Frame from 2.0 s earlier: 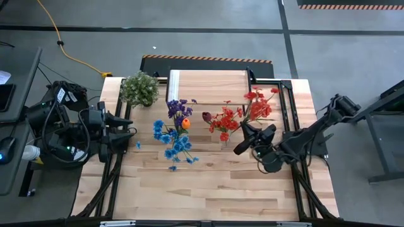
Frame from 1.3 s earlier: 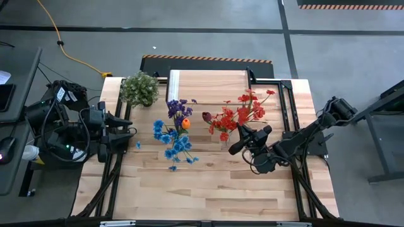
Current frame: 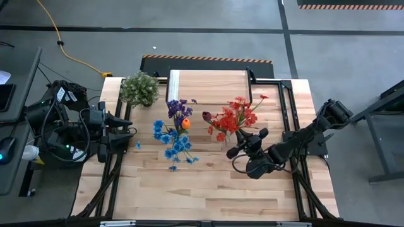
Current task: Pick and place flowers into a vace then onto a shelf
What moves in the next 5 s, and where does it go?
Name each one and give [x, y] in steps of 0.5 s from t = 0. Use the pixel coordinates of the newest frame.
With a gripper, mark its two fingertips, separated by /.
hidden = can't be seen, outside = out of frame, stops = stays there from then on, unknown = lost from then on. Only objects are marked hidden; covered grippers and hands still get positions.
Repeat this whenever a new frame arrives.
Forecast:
red flower sprig: [244, 114] [241, 113] [238, 120] [235, 125] stops
robot's right gripper: [234, 127]/[234, 127] [232, 126]/[232, 126] [229, 130]/[231, 128] [226, 133]/[231, 129] [222, 139]/[229, 131] [225, 141]/[233, 130] [225, 146]/[232, 133] [230, 150]/[237, 137] [241, 163]/[246, 150] [257, 182]/[260, 169] [263, 191]/[269, 178]

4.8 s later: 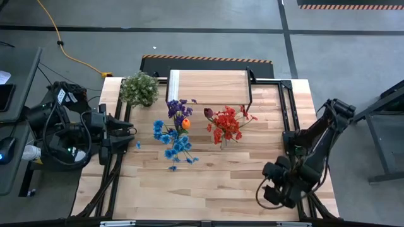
robot's left gripper: [134, 125]/[136, 138] [136, 130]/[138, 143] [136, 130]/[138, 142] [136, 133]/[138, 146] stops
robot's right gripper: [262, 189]/[267, 176] [258, 191]/[265, 179] [240, 176]/[246, 165] [236, 173]/[243, 161] [236, 159]/[241, 150] [237, 153]/[243, 144] [231, 149]/[238, 139] [229, 153]/[235, 142] [229, 153]/[235, 143] [227, 147]/[234, 138] [224, 144]/[230, 134]

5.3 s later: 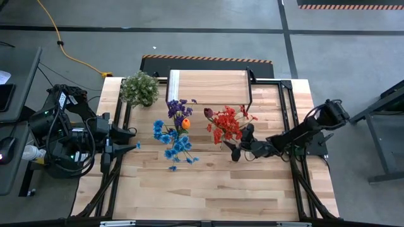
red flower sprig: [233, 125] [233, 124] [234, 123] [235, 120] [236, 118] [238, 113] [240, 107] [262, 80] [255, 63] [247, 60] [246, 60]
glass vase with red flowers and dark tulip: [224, 125] [225, 124] [225, 123] [226, 121] [228, 119] [228, 115] [229, 109] [252, 83] [246, 67] [239, 65] [239, 65]
robot's right gripper: [222, 141]/[228, 131] [221, 138]/[227, 128] [221, 135]/[227, 125] [221, 134]/[226, 126] [222, 132]/[225, 127] [214, 134]/[218, 129] [221, 121]/[225, 115] [242, 94]/[248, 89] [237, 78]/[242, 74] [232, 78]/[237, 74] [232, 79]/[238, 75]

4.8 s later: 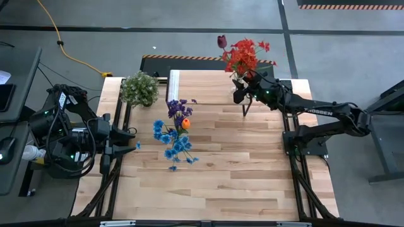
robot's left gripper: [136, 137]/[137, 149] [136, 137]/[137, 149] [136, 138]/[137, 151] [136, 138]/[137, 151] [136, 138]/[137, 150] [136, 137]/[137, 150] [136, 138]/[137, 150] [136, 138]/[137, 151] [139, 153]/[140, 166] [145, 166]/[149, 178] [146, 167]/[153, 174]
robot's right gripper: [232, 78]/[238, 74] [233, 78]/[238, 74] [229, 79]/[235, 75] [228, 81]/[235, 76] [228, 81]/[237, 75] [228, 82]/[237, 74] [231, 80]/[241, 72] [242, 82]/[252, 74] [252, 91]/[260, 83] [253, 98]/[258, 89] [254, 103]/[257, 93]

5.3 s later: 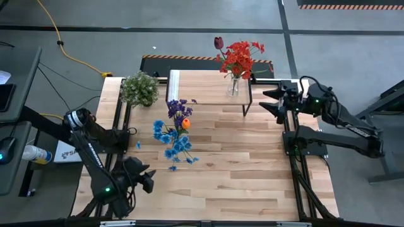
vase with blue, purple and orange flowers: [175, 134] [175, 134] [175, 134] [175, 134] [175, 134] [175, 134] [175, 134] [175, 134] [176, 132] [173, 111] [170, 90]
robot's left gripper: [149, 165]/[156, 171] [154, 153]/[163, 159] [155, 149]/[168, 157] [165, 146]/[178, 152] [168, 137]/[181, 144] [169, 133]/[182, 140] [171, 131]/[184, 138] [172, 130]/[184, 135] [175, 131]/[182, 134] [178, 126]/[186, 130] [172, 103]/[181, 107]

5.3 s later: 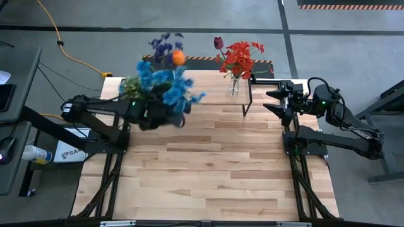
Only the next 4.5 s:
vase with blue, purple and orange flowers: [169, 77] [175, 51] [178, 57] [182, 58] [186, 59] [189, 60] stops
robot's left gripper: [172, 86]/[182, 89] [182, 66]/[191, 68] [185, 71]/[193, 73] [186, 70]/[194, 73] [189, 72]/[197, 75] [189, 73]/[197, 76] [187, 73]/[200, 79] stops

